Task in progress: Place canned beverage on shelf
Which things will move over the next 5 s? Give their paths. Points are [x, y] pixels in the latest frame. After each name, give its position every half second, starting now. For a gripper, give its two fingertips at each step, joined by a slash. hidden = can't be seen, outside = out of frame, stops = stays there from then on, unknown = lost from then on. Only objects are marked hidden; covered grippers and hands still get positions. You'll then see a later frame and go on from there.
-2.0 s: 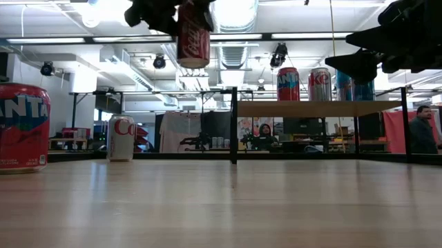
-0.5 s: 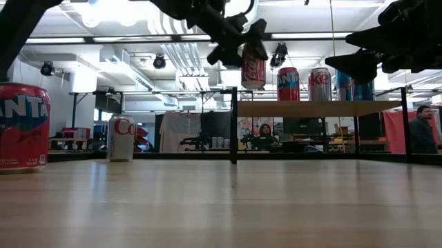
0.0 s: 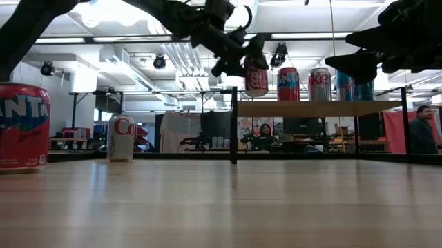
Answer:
red Coca-Cola can: [256, 76] [255, 79] [255, 83] [257, 86] stops
robot's left gripper: [253, 75]/[267, 68] [252, 82]/[266, 76] [251, 82]/[265, 77] [254, 86]/[268, 80] [252, 88]/[268, 83] [253, 89]/[269, 83] [246, 84]/[267, 78] [221, 66]/[247, 59] [155, 64]/[190, 63] [133, 75]/[168, 80] [124, 83]/[156, 90]

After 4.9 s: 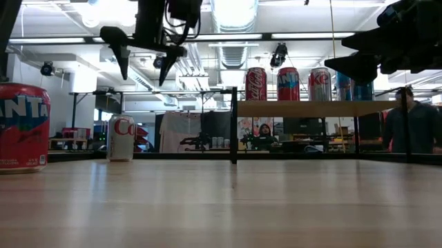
silver Diet Coke can: [121, 138] [121, 138] [121, 138] [121, 138] [125, 138] [157, 122] [202, 113] [226, 117] [243, 124] [260, 130] [257, 132]
robot's left gripper: [127, 81]/[159, 87] [109, 101]/[140, 107] [105, 119]/[137, 120] [105, 128]/[135, 129] [112, 130]/[135, 130] [143, 117]/[167, 112] [183, 98]/[210, 94] [237, 112]/[265, 107] [252, 113]/[273, 108] [261, 111]/[266, 107] [254, 110]/[256, 108]

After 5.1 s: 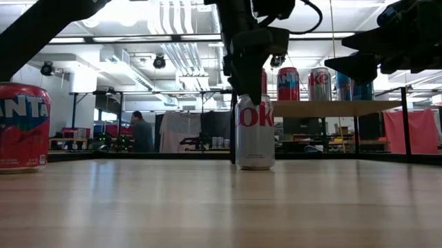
red and blue Fanta can: [19, 128] [19, 128] [19, 128] [19, 128] [19, 128] [19, 128] [19, 128] [21, 128] [57, 127] [115, 124] [172, 121]
robot's left gripper: [252, 109]/[257, 106] [242, 106]/[256, 101] [198, 82]/[222, 86] [99, 81]/[131, 88] [20, 68]/[82, 79] outside/[57, 84] outside/[53, 100] outside/[58, 118] [31, 124]/[74, 123] [126, 115]/[156, 113] [170, 119]/[197, 114]

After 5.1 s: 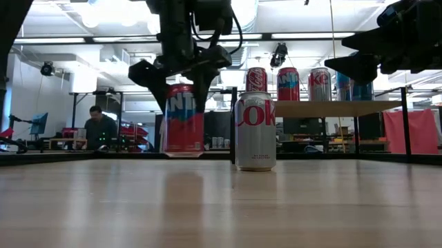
red and blue Fanta can: [184, 121] [182, 125] [180, 130] stops
red Star Wars Coca-Cola can: hidden hidden hidden hidden hidden hidden hidden hidden hidden [15, 106] [63, 101]
robot's left gripper: [172, 119]/[200, 113] [170, 126]/[199, 120] [162, 125]/[199, 119] [144, 81]/[179, 70] outside outside outside outside outside outside/[12, 49] [80, 43]/[78, 41]

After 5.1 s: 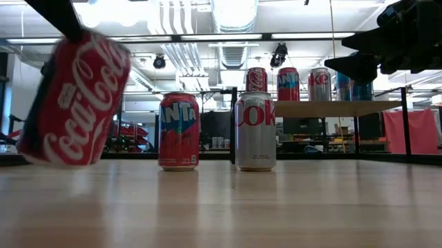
red Star Wars Coca-Cola can: [75, 99] [116, 128] [150, 151] [148, 151] [151, 148] [164, 137] [176, 125] [189, 111] [204, 94] [218, 76] [213, 105]
robot's left gripper: [87, 41]/[84, 38] [87, 45]/[88, 42] [89, 52]/[98, 43] [147, 79]/[121, 72] [187, 130]/[164, 115] [195, 175]/[174, 175] [204, 174]/[194, 174] [250, 121]/[254, 107] [276, 81]/[300, 65] [250, 73]/[264, 43] [239, 97]/[249, 69]

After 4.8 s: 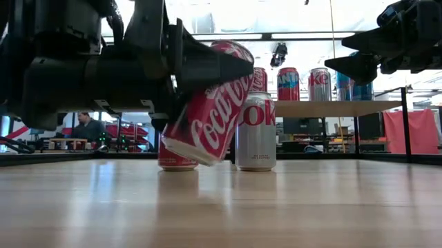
red Star Wars Coca-Cola can: [209, 103] [218, 107] [214, 121] [211, 122] stops
robot's left gripper: [240, 94]/[250, 66] [237, 99]/[246, 74] [236, 106]/[247, 81] [217, 103]/[235, 76] [166, 56]/[185, 17] outside outside outside [165, 16]/outside [138, 37]/[143, 14] [120, 57]/[124, 36]

